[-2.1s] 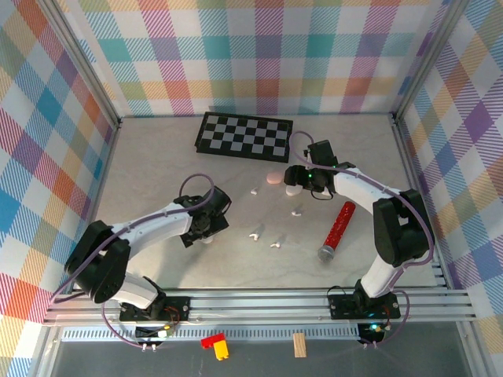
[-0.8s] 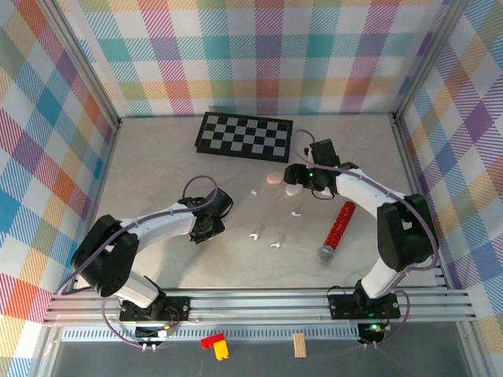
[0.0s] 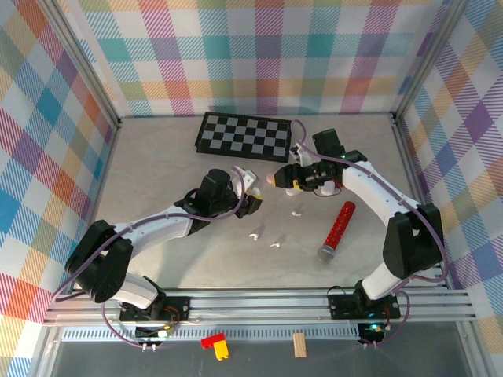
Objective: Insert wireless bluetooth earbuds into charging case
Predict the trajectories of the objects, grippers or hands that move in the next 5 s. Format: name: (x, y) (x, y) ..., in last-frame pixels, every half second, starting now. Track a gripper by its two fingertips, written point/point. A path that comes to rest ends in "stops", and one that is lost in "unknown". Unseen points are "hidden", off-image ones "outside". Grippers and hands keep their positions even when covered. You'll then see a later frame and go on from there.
white round charging case: (254, 193) (263, 193) (265, 186) (266, 179) (268, 172) (269, 174) (270, 175) (270, 177) (267, 177) (264, 190) (258, 195)
robot's left gripper: (254, 188)/(262, 198) (264, 188)/(270, 201) (264, 187)/(271, 200) (252, 171)/(268, 191) (268, 175)/(272, 190) (271, 177)/(272, 187) (272, 180)/(272, 184) (272, 182)/(272, 187) (271, 183)/(272, 187) (265, 193)/(266, 198) (258, 199)/(259, 203)
robot's right gripper: (275, 183)/(288, 184) (262, 191)/(273, 192) (264, 194)/(268, 194) (270, 180)/(273, 180) (273, 172)/(274, 170) (273, 173)/(273, 170) (273, 177)/(273, 173) (272, 178)/(276, 167) (271, 168)/(280, 159) (276, 163)/(289, 154) (293, 191)/(311, 190)

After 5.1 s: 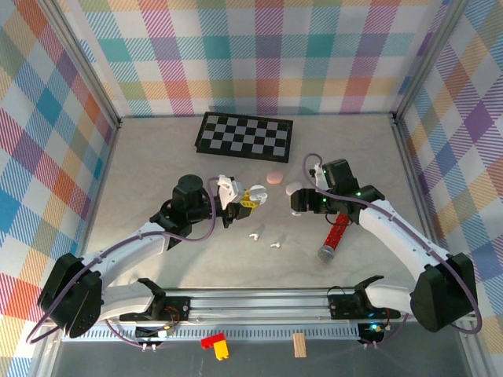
white round charging case: (257, 196) (249, 202) (246, 204) (246, 205) (240, 201) (230, 195) (226, 193) (226, 193) (226, 193) (227, 194) (233, 191)
white earbud: (296, 214) (296, 214) (296, 214) (296, 215) (296, 216) (296, 215) (296, 215) (296, 216) (295, 215) (291, 210) (286, 202)
robot's left gripper: (257, 199)/(258, 203) (249, 205)/(250, 209) (245, 207)/(247, 211) (245, 207)/(247, 211) (241, 205)/(243, 208) (227, 196)/(229, 199) (227, 196)/(229, 199) (227, 197)/(230, 200) (228, 197)/(230, 200) (228, 198)/(230, 201) (232, 197)/(234, 201)
robot's right gripper: (296, 200)/(313, 200) (294, 206)/(309, 202) (286, 212)/(302, 207) (288, 215)/(302, 212) (291, 217)/(305, 213) (288, 212)/(302, 207) (292, 209)/(303, 204) (294, 213)/(301, 208) (295, 213)/(300, 209) (294, 212)/(299, 209) (283, 194)/(288, 192)

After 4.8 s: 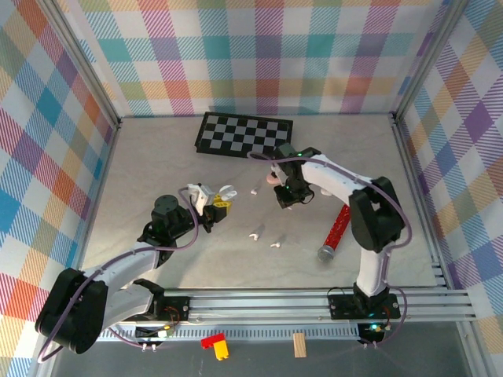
white round charging case: (227, 194) (241, 188) (254, 181) (268, 175) (269, 174) (269, 174) (269, 174) (269, 174) (270, 174) (270, 176) (257, 170)
white earbud: (288, 207) (282, 195) (276, 184) (270, 173) (270, 173) (270, 173) (269, 174) (271, 175) (272, 176) (271, 177) (258, 172)
robot's left gripper: (228, 198)/(231, 201) (239, 192)/(241, 195) (257, 183)/(259, 186) (269, 179)/(271, 183) (271, 176)/(273, 180) (271, 177)/(273, 181) (270, 180)/(273, 183) (271, 179)/(273, 182) (271, 179)/(274, 183) (272, 181)/(274, 185) (267, 178)/(269, 181)
robot's right gripper: (288, 202)/(293, 200) (273, 181)/(278, 180) (272, 168)/(275, 168) (271, 167)/(274, 167) (271, 167)/(274, 167) (273, 168)/(276, 168) (271, 171)/(277, 170) (276, 168)/(282, 167) (278, 171)/(280, 171) (274, 170)/(277, 170) (275, 170)/(281, 169)

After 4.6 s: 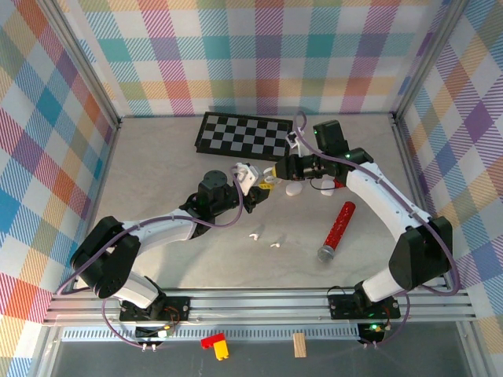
white round charging case: (270, 176) (254, 169) (237, 163) (231, 163) (227, 163) (222, 163) (220, 164) (220, 166) (225, 170) (238, 179) (252, 187)
white earbud: (271, 177) (254, 171) (238, 165) (232, 165) (227, 165) (223, 166) (221, 166) (221, 168) (226, 173) (239, 181) (253, 188)
white earbud: (276, 245) (276, 245) (276, 245) (276, 245) (275, 244) (273, 242) (272, 242) (271, 241) (271, 234) (268, 210) (265, 186)
robot's left gripper: (272, 181)/(274, 185) (262, 177)/(264, 180) (237, 166)/(240, 169) (232, 168)/(235, 170) (228, 166)/(231, 169) (225, 167)/(228, 169) (220, 168)/(224, 170) (221, 169)/(225, 171) (226, 175)/(229, 177) (242, 189)/(245, 192) (253, 193)/(255, 197)
robot's right gripper: (274, 171)/(277, 170) (279, 172)/(286, 170) (273, 197)/(286, 196) (271, 241)/(285, 245) (268, 240)/(281, 245) (267, 230)/(280, 233) (271, 235)/(279, 236) (273, 236)/(277, 237) (275, 227)/(279, 227) (274, 192)/(277, 191) (270, 174)/(274, 173)

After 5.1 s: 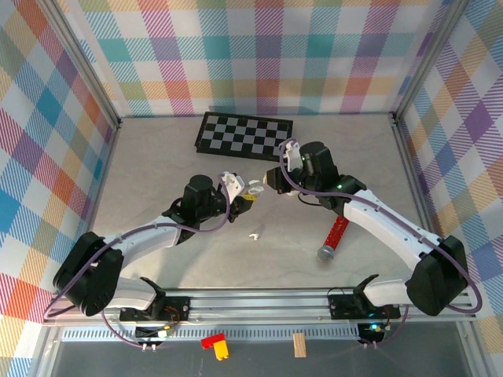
robot's right gripper: (269, 171)/(272, 170) (266, 169)/(270, 168) (265, 170)/(268, 169) (264, 173)/(268, 171) (265, 170)/(271, 168) (267, 169)/(271, 168) (265, 171)/(268, 169) (264, 173)/(265, 172) (261, 175)/(264, 173) (257, 176)/(266, 170) (259, 170)/(269, 165)

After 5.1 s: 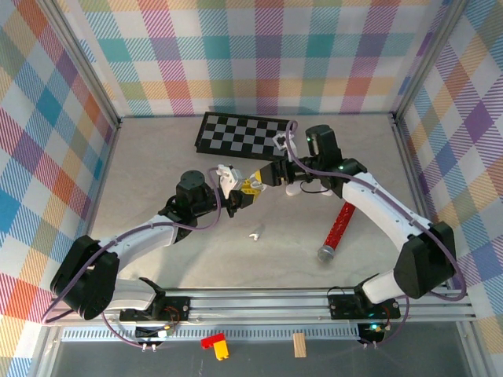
white round charging case: (257, 181) (258, 183) (258, 182) (247, 180) (225, 186) (220, 192) hidden hidden hidden hidden hidden
robot's left gripper: (258, 186)/(260, 189) (259, 185)/(260, 188) (260, 187)/(261, 191) (246, 177)/(249, 179) (223, 189)/(227, 189) (218, 191)/(230, 191) (215, 179)/(240, 183) (240, 171)/(263, 186) (237, 173)/(260, 189) stops
robot's right gripper: (257, 173)/(265, 169) (257, 176)/(262, 172) (259, 180)/(267, 171) (262, 184)/(272, 172) (252, 196)/(263, 179) (253, 194)/(267, 177) (284, 170)/(305, 168) (318, 182)/(341, 186) (318, 180)/(336, 184) (320, 185)/(333, 187) (318, 189)/(328, 191)

